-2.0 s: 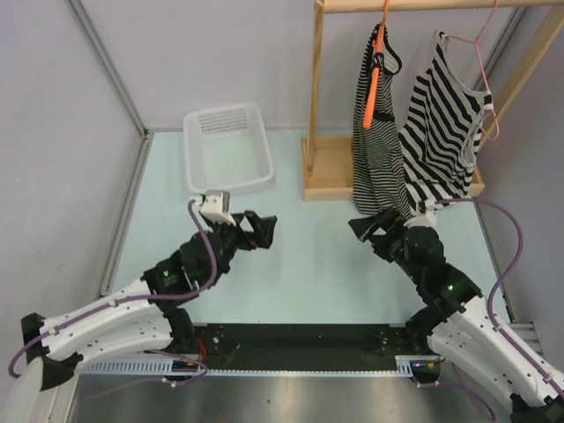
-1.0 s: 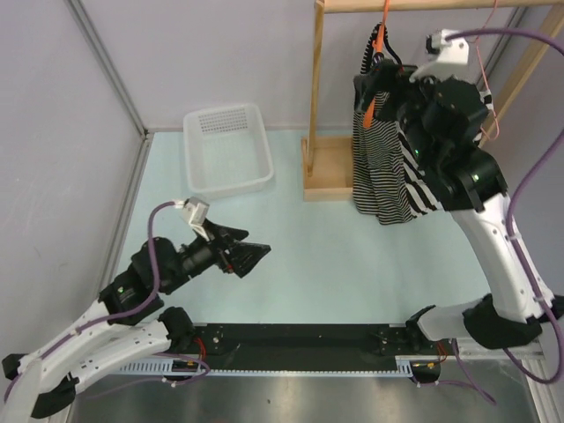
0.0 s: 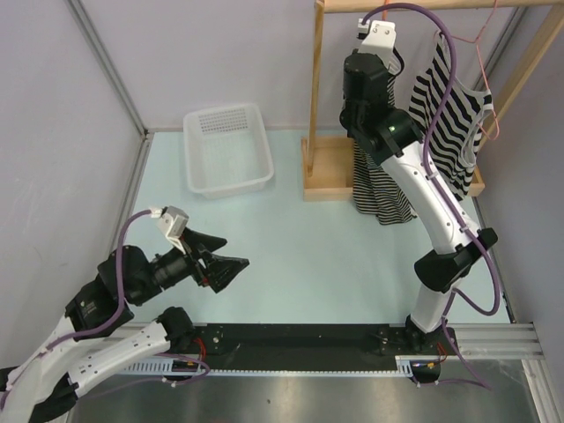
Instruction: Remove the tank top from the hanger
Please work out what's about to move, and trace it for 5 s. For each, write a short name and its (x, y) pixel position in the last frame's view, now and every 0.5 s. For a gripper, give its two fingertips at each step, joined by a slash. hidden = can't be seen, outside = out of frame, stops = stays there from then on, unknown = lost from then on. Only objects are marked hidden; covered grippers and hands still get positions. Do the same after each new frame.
thin-striped black tank top: (379, 141) (381, 141) (378, 128) (367, 155) (350, 191) (331, 219) (333, 221) (320, 222) (333, 245) (335, 253) (332, 259)
orange plastic hanger: (376, 63) (383, 63) (403, 62) (390, 119) (367, 186) (357, 204) (361, 207) (361, 223) (355, 206) (346, 209) (335, 213)
robot's left gripper: (228, 240)/(249, 259) (216, 246)/(234, 264) (227, 243)/(244, 257) (257, 210)/(281, 220) (276, 176)/(305, 185) (260, 173)/(286, 178) (276, 182)/(276, 182) (248, 167)/(248, 167) (262, 208)/(282, 213) (292, 185)/(307, 197) (313, 184)/(324, 180)
robot's right gripper: (366, 74)/(373, 75) (378, 73)/(382, 74) (407, 69)/(410, 70) (412, 141)/(416, 141) (391, 213)/(393, 212) (385, 228)/(387, 227) (392, 232)/(393, 231) (403, 252)/(404, 250) (389, 229)/(391, 228) (374, 231)/(376, 229) (362, 241)/(363, 239)

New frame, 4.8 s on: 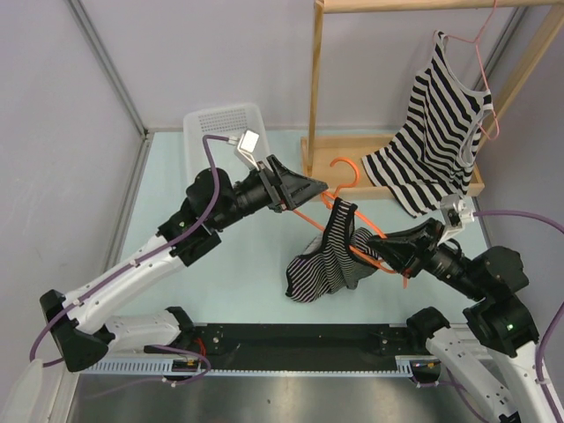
orange plastic hanger: (340, 213) (324, 212) (288, 183) (273, 179) (281, 200) (289, 220) (288, 222) (363, 186) (370, 112) (375, 57) (377, 51)
robot's left gripper: (313, 186)/(326, 184) (317, 179)/(320, 178) (298, 162)/(298, 162) (278, 156)/(278, 156) (290, 183)/(290, 183) (288, 187)/(288, 187) (284, 191)/(284, 188) (249, 199)/(263, 193) (252, 208)/(267, 204) stops
robot's right gripper: (367, 239)/(368, 237) (358, 244)/(358, 243) (349, 244)/(364, 236) (347, 252)/(366, 241) (327, 281)/(337, 262) (331, 269)/(346, 251) (321, 264)/(322, 263) (374, 230)/(376, 229) (380, 139)/(382, 139) (362, 93)/(365, 93) (370, 84)/(371, 86)

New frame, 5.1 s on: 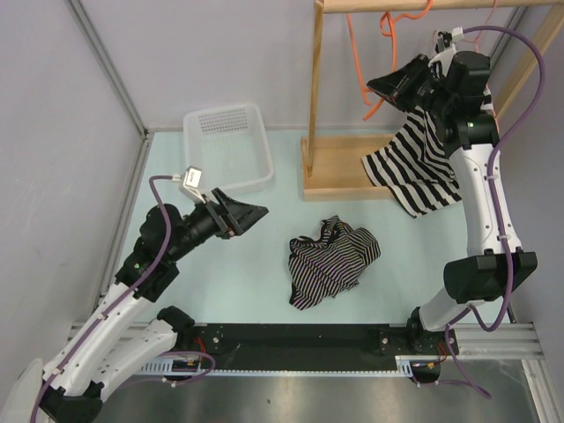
thin-striped black tank top: (330, 260) (330, 260) (330, 260) (330, 260) (329, 257) (300, 211) (253, 146) (235, 146) (232, 151) stops
orange plastic hanger: (377, 51) (382, 60) (359, 63) (359, 63) (374, 63) (370, 61) (374, 61) (377, 59) (370, 62) stops
robot's left gripper: (252, 211)/(266, 208) (255, 214)/(268, 212) (301, 242)/(321, 248) (329, 263)/(354, 282) (322, 265)/(338, 277) (303, 227)/(303, 227) (231, 123)/(231, 123) (220, 154)/(246, 149) (260, 244)/(277, 249) (273, 270)/(286, 278) (274, 265)/(286, 277)
robot's right gripper: (370, 84)/(371, 86) (364, 91)/(383, 107) (383, 157)/(415, 164) (397, 228)/(430, 239) (396, 243)/(428, 255) (385, 245)/(415, 255) (383, 239)/(414, 248) (390, 236)/(421, 245) (397, 229)/(428, 240) (433, 178)/(470, 196) (471, 108)/(512, 122)

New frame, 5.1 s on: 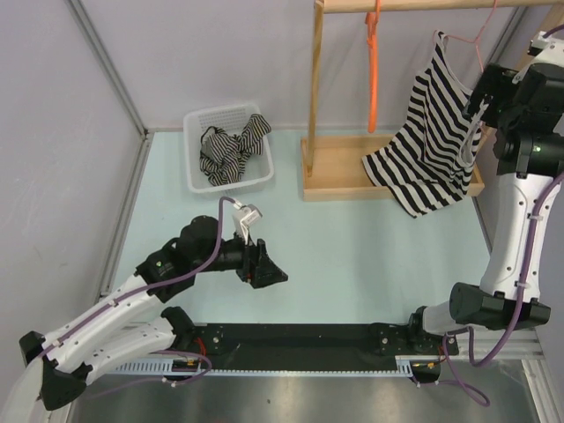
orange plastic hanger: (373, 65) (361, 63) (357, 62) (363, 63) (361, 63) (362, 63) (369, 65) stops
wide-striped black and white tank top: (436, 137) (434, 137) (425, 140) (415, 137) (404, 174) (373, 212) (350, 225) (344, 229) (343, 232) (341, 233) (339, 235)
pink wire hanger: (472, 71) (470, 71) (458, 71) (452, 71) (433, 159) (380, 219) (366, 231) (366, 233) (366, 237) (364, 242) (358, 233)
robot's left gripper: (274, 264)/(287, 276) (272, 262)/(285, 276) (268, 261)/(282, 275) (274, 257)/(288, 270) (283, 246)/(299, 258) (284, 225)/(303, 236) (287, 205)/(308, 211) (295, 195)/(308, 198) (293, 186)/(293, 186) (287, 192)/(287, 192) (281, 207)/(281, 207)
robot's right gripper: (476, 98)/(518, 110) (456, 100)/(484, 102) (454, 98)/(455, 98) (447, 98)/(448, 98) (424, 184)/(425, 184) (384, 248)/(384, 248) (370, 261)/(371, 261) (371, 263)/(372, 263) (377, 268)/(377, 268) (374, 278)/(375, 278) (379, 268)/(379, 267)

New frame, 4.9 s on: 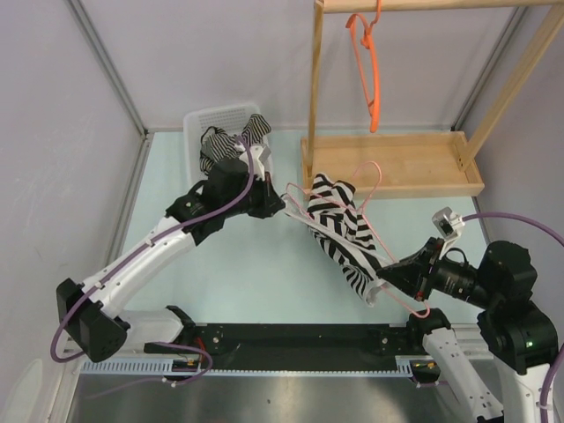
wide-striped black and white tank top: (340, 234) (331, 240) (324, 246) (318, 250) (314, 255) stops
pink wire hanger: (360, 238) (351, 207) (291, 218) (266, 219) (250, 186) (214, 177) (235, 203) (284, 216) (357, 207) (407, 148) (409, 65)
robot's left gripper: (282, 203)/(282, 203) (261, 214)/(273, 218) (276, 212)/(290, 224) (275, 209)/(283, 212) (276, 195)/(276, 195) (239, 176)/(239, 176) (255, 195)/(255, 195) (273, 211)/(282, 209) (260, 215)/(278, 217) (275, 223)/(295, 229) (276, 232)/(295, 242)
robot's right gripper: (378, 270)/(379, 269) (368, 243)/(369, 243) (313, 248)/(314, 247) (285, 250)/(286, 249) (275, 257)/(288, 248) (290, 265)/(318, 250) (279, 271)/(298, 253) (296, 259)/(296, 259) (353, 254)/(353, 254) (407, 199)/(407, 199) (412, 111)/(412, 111)

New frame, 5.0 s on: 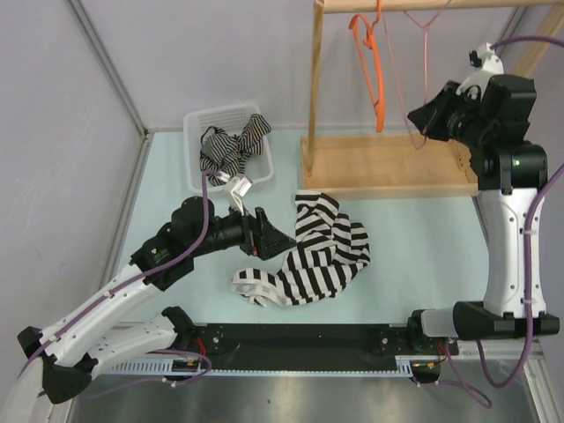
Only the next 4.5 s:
orange plastic hanger: (370, 65) (369, 65) (370, 65) (366, 65) (362, 64) stops
wide-striped black and white tank top: (312, 258) (312, 258) (312, 258) (312, 258) (308, 248) (288, 205) (256, 160) (238, 140) (237, 143) (236, 144)
pink wire hanger: (411, 66) (405, 60) (422, 66) (425, 68) (435, 65) (405, 65) (405, 66) (421, 71) (413, 70) (422, 70)
robot's left gripper: (276, 232)/(295, 241) (273, 236)/(292, 247) (294, 260)/(319, 276) (310, 269)/(333, 288) (313, 267)/(313, 267) (262, 166)/(262, 166) (230, 108)/(230, 108) (223, 114)/(223, 114) (193, 122)/(213, 105) (269, 230)/(292, 234)
robot's right gripper: (412, 115)/(412, 115) (400, 112)/(400, 112) (392, 128)/(423, 138) (411, 206)/(445, 219) (402, 234)/(434, 246) (402, 233)/(433, 244) (401, 232)/(432, 243) (390, 240)/(418, 252) (369, 245)/(395, 255) (324, 255)/(350, 258)

